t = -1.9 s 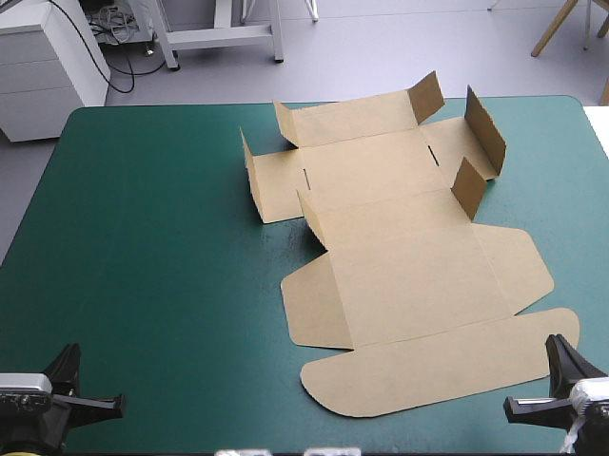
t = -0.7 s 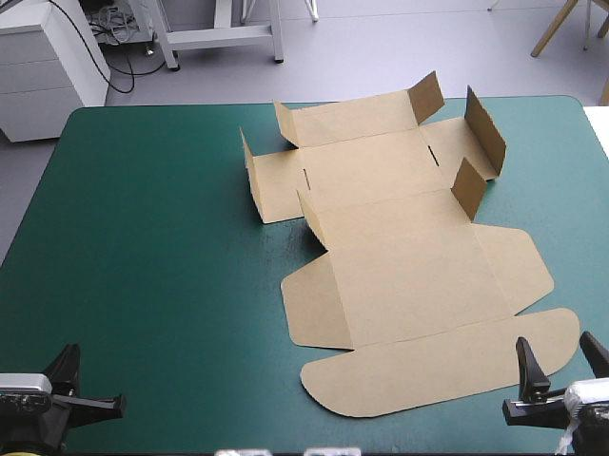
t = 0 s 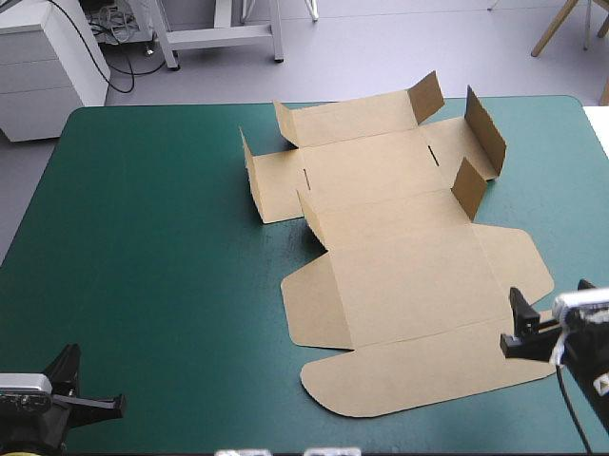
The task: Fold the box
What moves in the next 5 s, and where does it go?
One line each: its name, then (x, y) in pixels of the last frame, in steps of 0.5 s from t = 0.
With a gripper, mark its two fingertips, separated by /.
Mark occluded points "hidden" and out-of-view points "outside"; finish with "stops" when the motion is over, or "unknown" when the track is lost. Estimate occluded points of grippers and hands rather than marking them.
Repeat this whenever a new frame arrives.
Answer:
brown cardboard box: (407, 251) (407, 251) (407, 251) (407, 251) (407, 251) (407, 251) (399, 258) (386, 271) (343, 294) (311, 307) (316, 302)
right gripper: (513, 289)/(582, 280) (496, 253)/(555, 246) (479, 218)/(529, 211) (463, 183)/(502, 177) (454, 192)/(493, 186) (457, 193)/(480, 190) (447, 195)/(456, 192) (421, 199)/(428, 195) (366, 207)/(370, 202) (313, 216)/(313, 210) (316, 215)/(315, 206)

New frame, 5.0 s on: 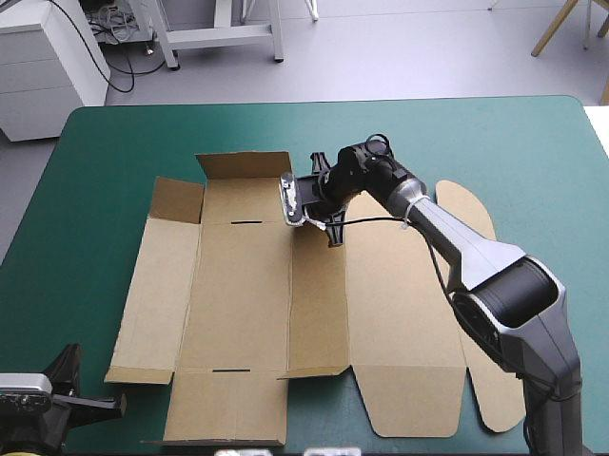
left gripper: (69, 345)/(77, 345) (69, 345)/(77, 345) (69, 345)/(77, 345) (55, 345)/(92, 344) (32, 338)/(101, 336) (43, 251)/(105, 255) (96, 270)/(121, 267) (106, 298)/(132, 293) (131, 313)/(159, 308) stops
right gripper: (316, 215)/(315, 207) (312, 226)/(317, 189) (327, 206)/(348, 176) (346, 189)/(379, 167) (413, 226)/(461, 201) (478, 294)/(507, 282) (524, 358)/(530, 350) (521, 372)/(526, 365) stops

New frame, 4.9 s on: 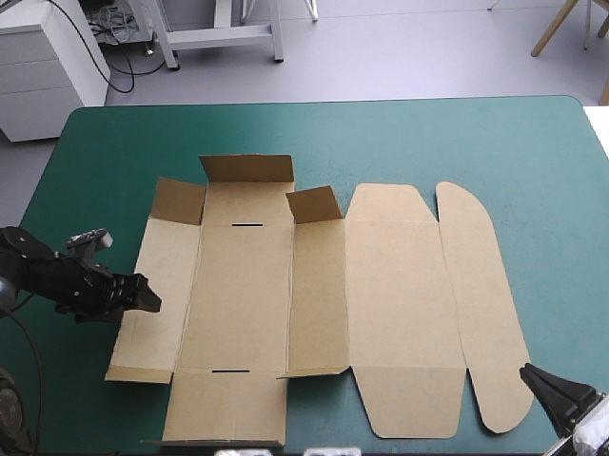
brown cardboard box: (316, 303) (318, 303) (330, 303) (334, 304) (337, 306) stops
left gripper: (134, 313)/(161, 306) (146, 307)/(170, 300) (162, 282)/(169, 279) (169, 271)/(181, 267) (176, 260)/(194, 254) (183, 249)/(207, 241) (169, 171)/(188, 166) (77, 202)/(94, 198) (104, 287)/(135, 272) (149, 292)/(176, 284) (172, 304)/(199, 299)

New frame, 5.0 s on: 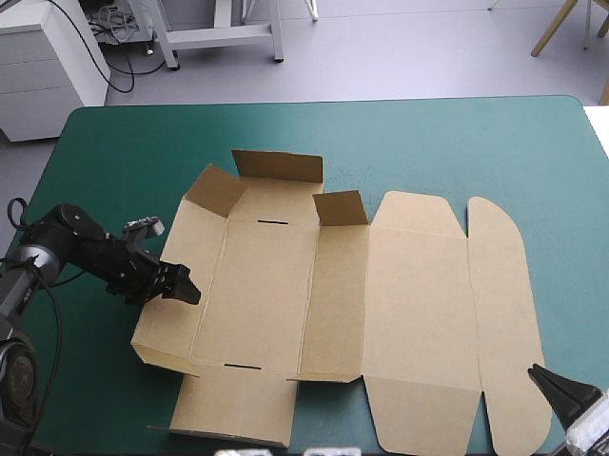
brown cardboard box: (342, 307) (344, 307) (351, 306) (345, 299) (334, 298) (334, 298) (349, 299) (358, 311) (353, 322) stops
left gripper: (172, 304)/(200, 299) (187, 305)/(217, 303) (193, 298)/(206, 296) (192, 272)/(198, 271) (213, 225)/(218, 226) (252, 185)/(255, 189) (297, 166)/(298, 172) (315, 181)/(315, 187) (306, 200)/(306, 206) (303, 205)/(303, 211) (305, 206)/(305, 212)
right gripper: (528, 371)/(534, 365) (528, 374)/(535, 368) (528, 375)/(535, 368) (528, 375)/(535, 369) (525, 375)/(531, 369) (518, 370)/(524, 364) (528, 351)/(535, 344) (537, 340)/(544, 334) (537, 339)/(544, 333) (504, 346)/(549, 326) (478, 302)/(541, 279)

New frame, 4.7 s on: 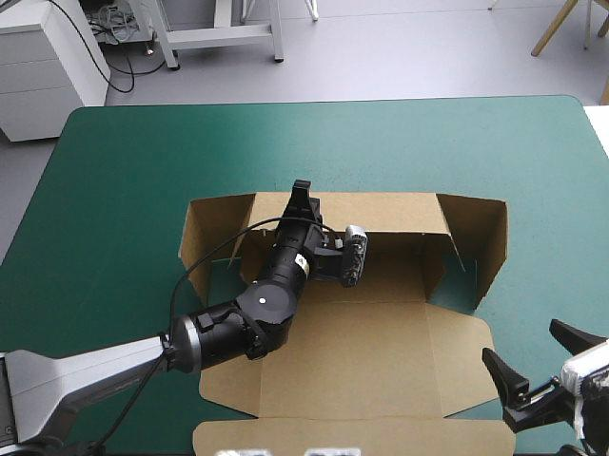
right gripper: (484, 351)/(552, 322) (475, 273)/(534, 253) (466, 196)/(516, 184) (461, 157)/(506, 150) (466, 183)/(510, 178) (478, 209)/(518, 205) (473, 246)/(486, 244) (457, 273)/(462, 268) (435, 270)/(439, 264) (407, 272)/(411, 266) (400, 266)/(404, 260)

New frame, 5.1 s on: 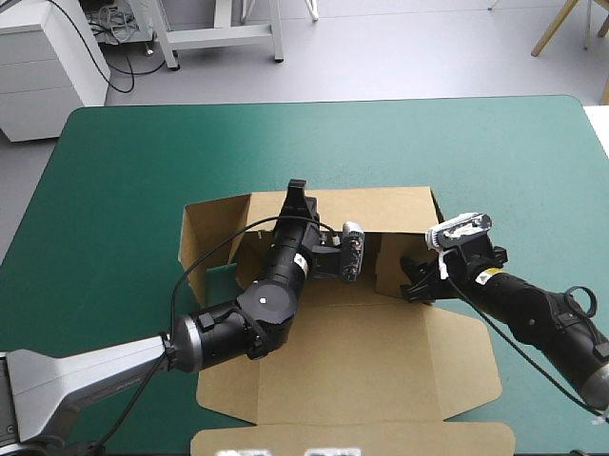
brown cardboard box: (344, 327) (345, 328) (345, 328) (346, 323) (348, 313) (350, 303) (350, 302) (350, 302) (354, 307) (361, 318) (360, 325)
left gripper: (301, 204)/(301, 210) (304, 196)/(302, 215) (307, 188)/(303, 221) (306, 186)/(302, 224) (301, 189)/(299, 225) (296, 193)/(296, 226) (217, 168)/(229, 202) (125, 168)/(142, 177) (74, 181)/(88, 183) stops
right gripper: (400, 263)/(404, 257) (408, 258)/(413, 253) (415, 253)/(421, 248) (417, 237)/(423, 232) (414, 213)/(419, 209) (410, 189)/(416, 186) (410, 188)/(416, 184) (411, 188)/(416, 184) (416, 194)/(422, 191) (423, 215)/(430, 214) (423, 231)/(430, 230)

